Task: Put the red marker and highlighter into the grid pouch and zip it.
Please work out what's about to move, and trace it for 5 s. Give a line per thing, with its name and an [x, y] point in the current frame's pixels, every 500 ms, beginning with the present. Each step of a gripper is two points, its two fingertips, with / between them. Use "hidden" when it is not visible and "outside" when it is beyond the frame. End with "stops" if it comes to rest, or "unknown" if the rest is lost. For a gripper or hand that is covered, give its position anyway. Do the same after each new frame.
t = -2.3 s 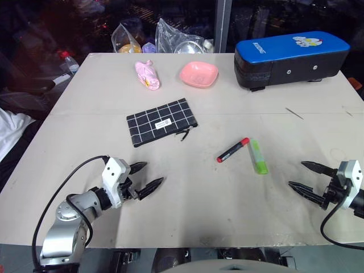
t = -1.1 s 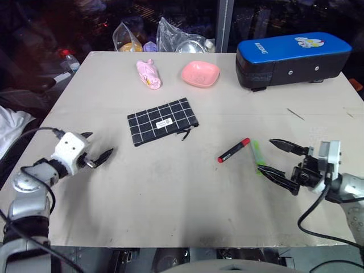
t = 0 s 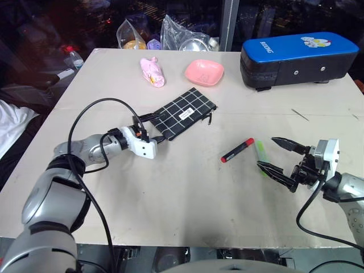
black grid pouch: [182, 114] [188, 110] [192, 107] [205, 101] [217, 108] [220, 112] stops
left gripper: [162, 114]/[169, 135] [171, 109]/[179, 127] [181, 111]/[187, 119] [192, 108]/[194, 111] [202, 116]/[203, 119] [205, 123]/[206, 126] [206, 128]/[207, 130] [206, 130]/[208, 133] [207, 130]/[208, 132] [208, 129]/[210, 132] [206, 125]/[208, 127]
right gripper: [271, 138]/[257, 163] [274, 136]/[257, 159] [276, 135]/[258, 156] [278, 127]/[259, 147] [271, 108]/[249, 125] [264, 103]/[243, 116] [257, 101]/[240, 111] [247, 104]/[242, 108] [246, 104]/[239, 110] [245, 102]/[237, 110] [243, 104]/[238, 109]

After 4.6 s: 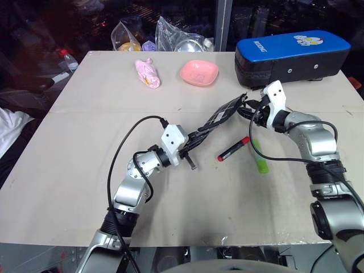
black grid pouch: [222, 113] [222, 114] [219, 113] [219, 112] [221, 111] [224, 113] [226, 120] [230, 123] [231, 119] [226, 110] [226, 109]
left gripper: [208, 129]/[210, 131] [206, 124]/[208, 126] [200, 116]/[203, 119] [199, 115]/[201, 117] [202, 116]/[204, 118] [207, 119]/[209, 121] [208, 122]/[210, 124] [210, 125]/[213, 127] [213, 124]/[215, 126] [208, 116]/[210, 119] [208, 116]/[210, 118]
right gripper: [245, 101]/[237, 109] [242, 104]/[239, 108] [239, 106]/[237, 108] [232, 107]/[231, 110] [224, 109]/[223, 112] [214, 113]/[213, 116] [208, 118]/[208, 121] [210, 119]/[209, 122] [209, 117]/[207, 130] [238, 97]/[232, 113] [239, 99]/[236, 104]

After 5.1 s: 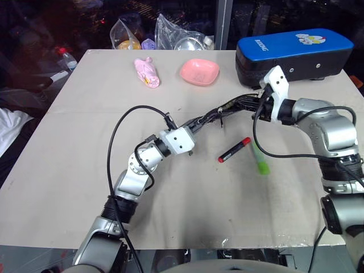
black grid pouch: [226, 110] [225, 112] [225, 112] [223, 111] [223, 113] [222, 114] [228, 116] [232, 118] [234, 119] [215, 107] [180, 95]
red and black marker: [234, 150] [234, 150] [234, 150] [234, 150] [229, 149] [218, 146] [193, 140] [185, 137] [190, 138] stops
green highlighter: [259, 156] [259, 156] [259, 156] [259, 156] [260, 156] [262, 155] [275, 128] [253, 119] [237, 123] [229, 115] hidden
left gripper: [209, 116]/[210, 118] [209, 117]/[211, 119] [209, 117]/[211, 119] [208, 117]/[209, 119] [207, 118]/[208, 121] [205, 121]/[207, 123] [209, 122]/[210, 125] [213, 123]/[214, 126] [215, 124]/[216, 127] [194, 109]/[196, 111] [162, 99]/[164, 101]
right gripper: [237, 100]/[236, 103] [233, 105]/[229, 113] [238, 101]/[230, 115] [252, 95]/[237, 123] [270, 145]/[252, 158] [272, 161]/[262, 166] [286, 128]/[280, 138] [264, 109]/[261, 125] [245, 101]/[241, 126] [237, 93]/[232, 118] [203, 110]/[193, 135]

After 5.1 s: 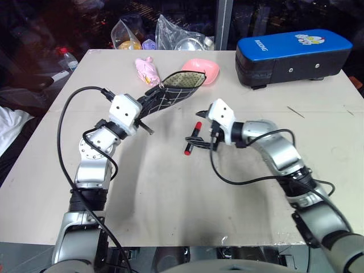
black grid pouch: [173, 93] [171, 93] [173, 94] [176, 95] [191, 101] [221, 108] [230, 113] [239, 118] [242, 117] [241, 115] [238, 114]
red and black marker: [193, 138] [193, 138] [194, 138] [204, 130] [233, 109] [242, 103] [240, 111] [238, 120] [241, 119] hidden hidden
green highlighter: hidden hidden hidden hidden [191, 102] [221, 110] [229, 116] [238, 122] hidden hidden hidden
left gripper: [156, 97]/[158, 99] [155, 97]/[157, 100] [156, 98]/[159, 101] [160, 100]/[162, 102] [176, 105]/[177, 107] [204, 114]/[205, 117] [210, 118]/[212, 120] [217, 121]/[218, 124] [221, 121]/[222, 123] stops
right gripper: [196, 114]/[185, 139] [192, 129]/[181, 138] [192, 138]/[186, 142] [201, 127]/[197, 131] [229, 105]/[226, 110] [235, 101]/[235, 106] [247, 105]/[247, 109] [258, 109]/[259, 113] [233, 129]/[220, 151] [228, 115]/[215, 135] [225, 113]/[211, 126]

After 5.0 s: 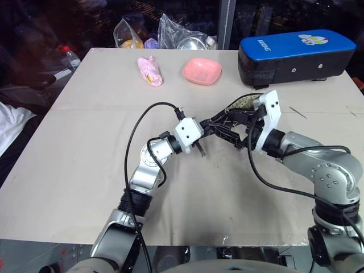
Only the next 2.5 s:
black grid pouch: [238, 114] [238, 115] [238, 114] [238, 111] [239, 113] [227, 121]
right gripper: [225, 113]/[211, 126] [224, 115]/[220, 120] [232, 106]/[230, 109] [256, 91]/[254, 94] [273, 93]/[271, 96] [284, 123]/[271, 131]

